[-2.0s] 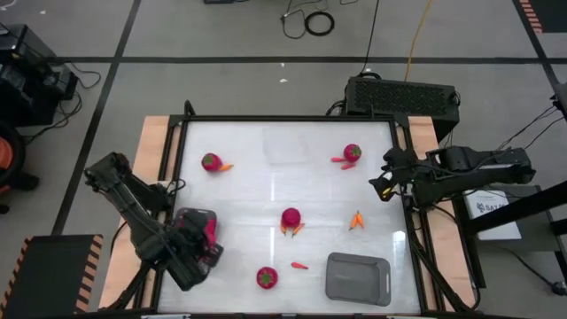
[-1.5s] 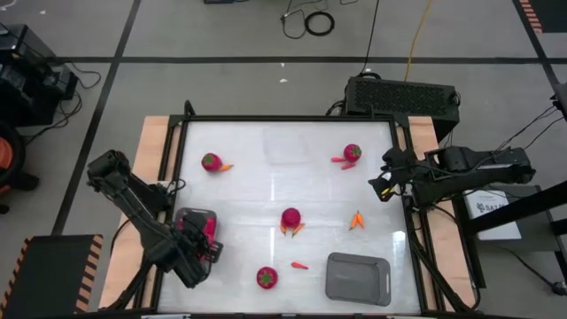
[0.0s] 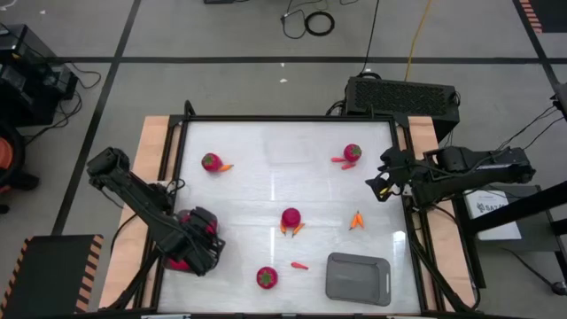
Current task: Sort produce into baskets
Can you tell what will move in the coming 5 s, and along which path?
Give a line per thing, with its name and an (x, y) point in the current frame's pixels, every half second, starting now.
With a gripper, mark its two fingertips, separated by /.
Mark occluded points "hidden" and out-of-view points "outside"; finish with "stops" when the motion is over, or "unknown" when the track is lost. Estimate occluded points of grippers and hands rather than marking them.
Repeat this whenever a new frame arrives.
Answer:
robot's left gripper: (200, 229)/(210, 235) (204, 218)/(214, 223) (235, 208)/(244, 215) (227, 210)/(235, 219) (214, 211)/(221, 219) (207, 206)/(214, 215) (219, 204)/(226, 212) (224, 210)/(230, 219) (207, 205)/(212, 215) (220, 209)/(227, 218) (286, 211)/(292, 218)

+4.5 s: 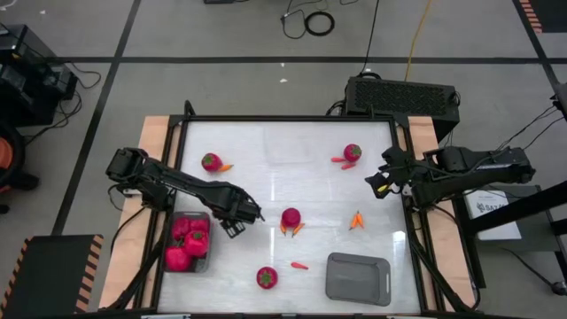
red tomato: (291, 217) (291, 217) (291, 217) (291, 217) (291, 217) (291, 217) (291, 216) (292, 201) (293, 155) (281, 125) (278, 139)
robot's left gripper: (220, 209)/(227, 218) (286, 211)/(292, 218) (305, 206)/(311, 216) (303, 205)/(304, 227) (297, 205)/(296, 227) (295, 206)/(293, 228) (295, 207)/(294, 226) (295, 196)/(296, 212) (288, 142)/(296, 156) (274, 118)/(285, 127) (273, 130)/(285, 139)
robot's right gripper: (366, 179)/(378, 169) (358, 184)/(368, 172) (359, 191)/(366, 175) (355, 192)/(362, 176) (346, 194)/(356, 180) stops

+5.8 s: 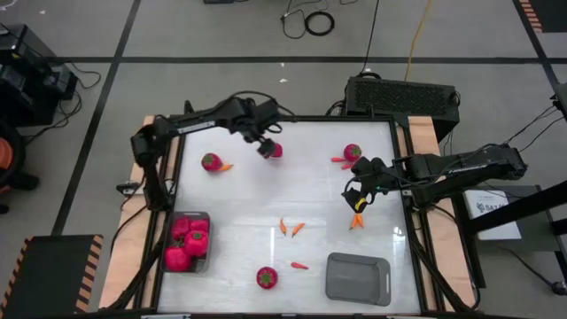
red tomato: (211, 162) (211, 162) (211, 162) (211, 163) (212, 163) (215, 162) (237, 154) (273, 140) (284, 138) (295, 139) (297, 139)
robot's left gripper: (253, 134)/(265, 147) (209, 137)/(226, 145) (204, 155)/(220, 162) (202, 160)/(218, 166) (205, 162)/(220, 169) (206, 163)/(219, 169) (228, 157)/(241, 163) (270, 138)/(281, 143) (279, 132)/(291, 141) (279, 126)/(294, 137) (291, 179)/(293, 198)

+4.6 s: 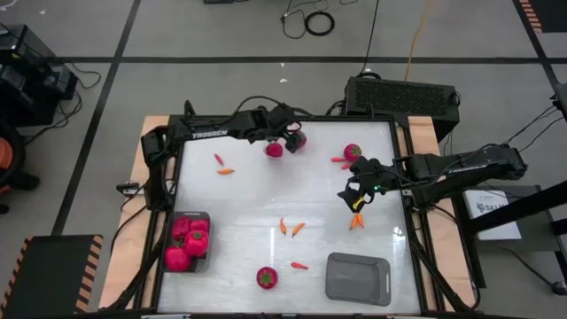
red tomato: (267, 277) hidden hidden hidden hidden hidden hidden hidden (285, 137) (283, 134) (281, 130)
robot's left gripper: (281, 124)/(295, 136) (286, 195)/(285, 215) (269, 241)/(259, 263) (276, 272)/(264, 294) (276, 270)/(266, 292) (269, 266)/(259, 288) (269, 267)/(260, 286) (280, 207)/(278, 227) (279, 119)/(288, 134) (276, 122)/(289, 130) (275, 126)/(287, 135)
robot's right gripper: (338, 194)/(348, 181) (337, 190)/(348, 177) (330, 195)/(340, 180) (331, 199)/(338, 182) (331, 199)/(338, 182) (330, 199)/(338, 183) (330, 200)/(338, 184) (329, 200)/(337, 184) (330, 199)/(340, 186) stops

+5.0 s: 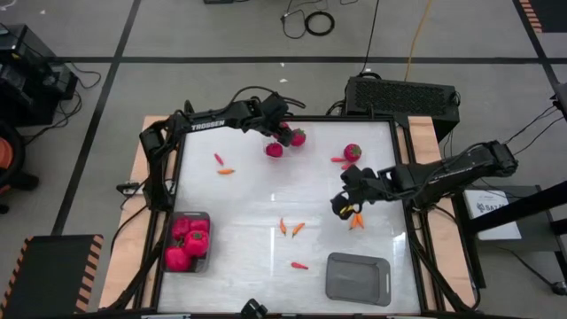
red tomato: (353, 152) (353, 152) (353, 152) hidden hidden (353, 152) (354, 153) (355, 153) (346, 144) (322, 139) (298, 139)
robot's left gripper: (275, 126)/(287, 135) (274, 123)/(286, 132) (276, 123)/(289, 132) (277, 127)/(292, 137) (268, 118)/(284, 129) (220, 119)/(239, 133) (223, 151)/(239, 161) (222, 174)/(236, 180) (227, 188)/(238, 195) (233, 190)/(241, 200) (236, 188)/(243, 198)
robot's right gripper: (331, 201)/(343, 188) (331, 199)/(342, 187) (331, 202)/(343, 189) (332, 202)/(343, 189) (340, 168)/(354, 158) (349, 148)/(365, 142) (346, 151)/(363, 145) (345, 158)/(362, 151) (343, 151)/(357, 148) (294, 130)/(305, 127) (287, 146)/(296, 137)

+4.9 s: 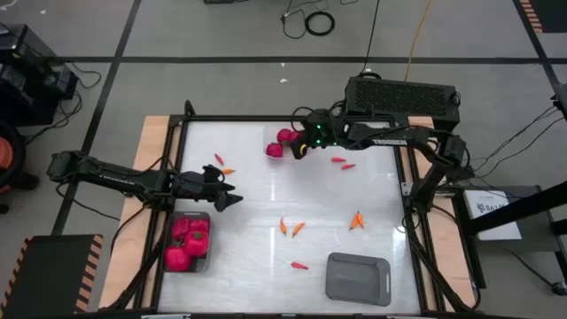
red tomato: (299, 139) (296, 141) (293, 148) stops
small red chili: (338, 159) (338, 159) (338, 159) (338, 159) (338, 159) (338, 159) (338, 159) hidden (335, 161) (324, 170) (330, 221)
robot's left gripper: (236, 188)/(243, 198) (236, 192)/(241, 205) (235, 200)/(236, 217) (235, 199)/(236, 216) (234, 189)/(241, 200) (235, 181)/(244, 190) (235, 182)/(244, 190) (235, 182)/(244, 190) (235, 182)/(244, 190) (232, 182)/(241, 193) (233, 180)/(241, 195)
robot's right gripper: (287, 144)/(297, 136) (288, 147)/(298, 138) (281, 147)/(291, 138) (281, 140)/(294, 133) (307, 151)/(318, 140) (326, 158)/(335, 147) (331, 162)/(340, 151) (338, 166)/(343, 160) (336, 164)/(337, 163) (324, 168)/(324, 168) (334, 234)/(334, 234)

